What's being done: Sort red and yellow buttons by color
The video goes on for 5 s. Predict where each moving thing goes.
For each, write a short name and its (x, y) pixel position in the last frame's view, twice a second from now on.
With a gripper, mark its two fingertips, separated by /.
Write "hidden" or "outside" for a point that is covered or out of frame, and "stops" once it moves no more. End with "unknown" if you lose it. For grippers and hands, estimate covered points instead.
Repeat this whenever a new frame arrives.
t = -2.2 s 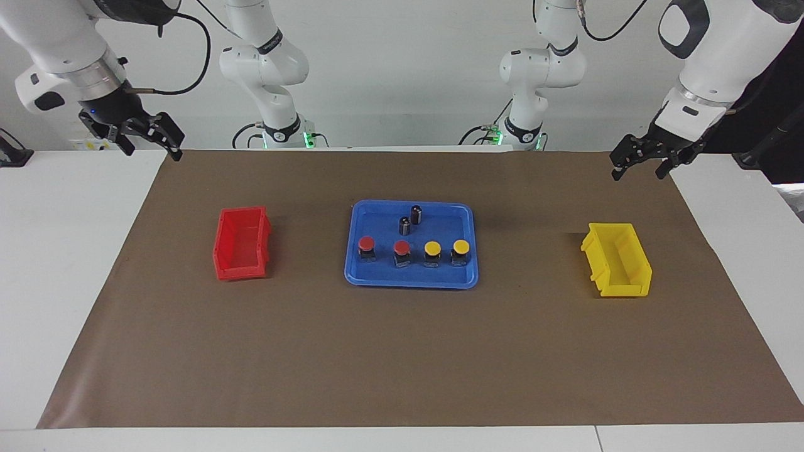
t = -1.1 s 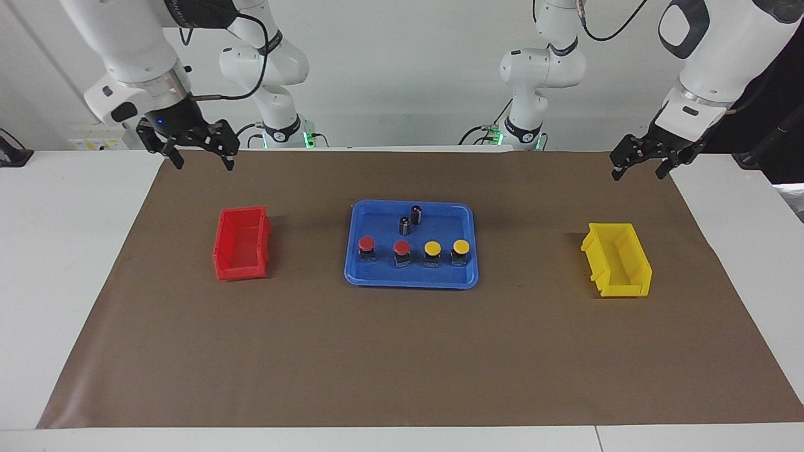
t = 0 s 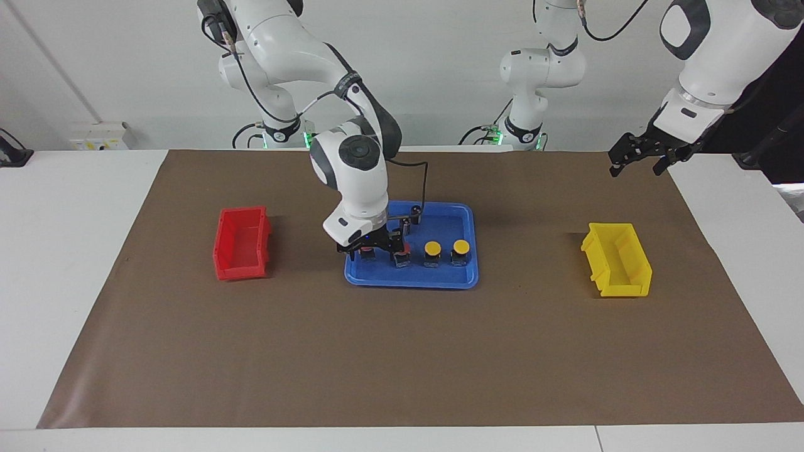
red push button: (367, 249) (367, 249) (367, 249) (350, 243) (320, 233) (295, 232) (270, 231) (244, 231) stops
robot's left gripper: (616, 173)/(656, 171) (609, 173)/(650, 172) (599, 174)/(640, 173) (566, 200)/(606, 198) (477, 240)/(511, 238) (460, 250)/(490, 248) (454, 247)/(484, 245) (454, 248)/(480, 247) (452, 248)/(477, 246) (451, 250)/(477, 248) (453, 251)/(470, 250)
robot's right gripper: (354, 258)/(390, 258) (353, 251)/(384, 251) (355, 249)/(378, 249) (360, 248)/(374, 248) (316, 232)/(332, 233) (231, 215)/(247, 214) (229, 222)/(244, 221) (234, 229)/(248, 228) (238, 231)/(252, 230) (234, 231)/(255, 230) (221, 228)/(247, 226)

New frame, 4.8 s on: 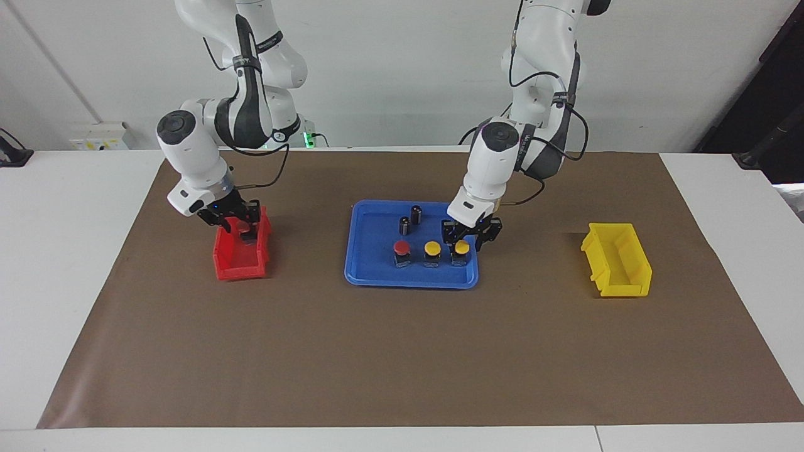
red push button: (402, 254) (402, 254) (402, 254) (402, 254) (402, 254) (402, 254) (402, 254) (398, 253) (335, 242) (270, 244) (234, 245)
yellow push button: (460, 252) (463, 246) (529, 228) (629, 227) (627, 239) (622, 247) (616, 248) stops
robot's left gripper: (451, 251)/(475, 250) (453, 245)/(467, 244) (520, 224)/(535, 222) (630, 225)/(643, 220) (635, 238)/(648, 235) (621, 246)/(634, 243) (611, 248)/(626, 245) (629, 220)/(657, 216) (612, 188)/(653, 189) (572, 199)/(612, 196) (453, 241)/(489, 237)
robot's right gripper: (230, 231)/(253, 229) (211, 221)/(241, 219) (263, 220)/(304, 219) (375, 233)/(414, 236) (385, 252)/(417, 253) (387, 254)/(414, 255) (388, 253)/(413, 253) (393, 254)/(408, 254) (317, 238)/(335, 238) (228, 240)/(246, 240) (224, 245)/(240, 245)

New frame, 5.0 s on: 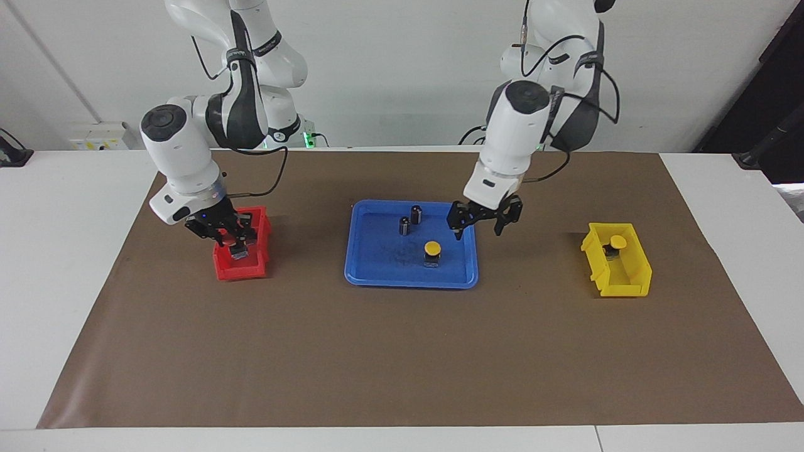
yellow push button: (432, 254) (432, 254) (433, 254) (458, 242) (578, 252) (640, 259) (631, 266) (626, 271) stops
robot's left gripper: (458, 238)/(494, 234) (414, 253)/(447, 249) (426, 256)/(441, 253) (451, 237)/(467, 233) (579, 251)/(594, 246) (641, 259)/(655, 254) (632, 266)/(646, 262) (625, 271)/(638, 267) (623, 273)/(636, 269) (619, 274)/(641, 267) (628, 240)/(667, 236)
robot's right gripper: (224, 245)/(240, 244) (229, 248)/(245, 247) (231, 250)/(246, 249) (224, 248)/(251, 247) (203, 227)/(236, 227) (164, 174)/(210, 175) (132, 155)/(179, 158) (126, 155)/(173, 159) stops

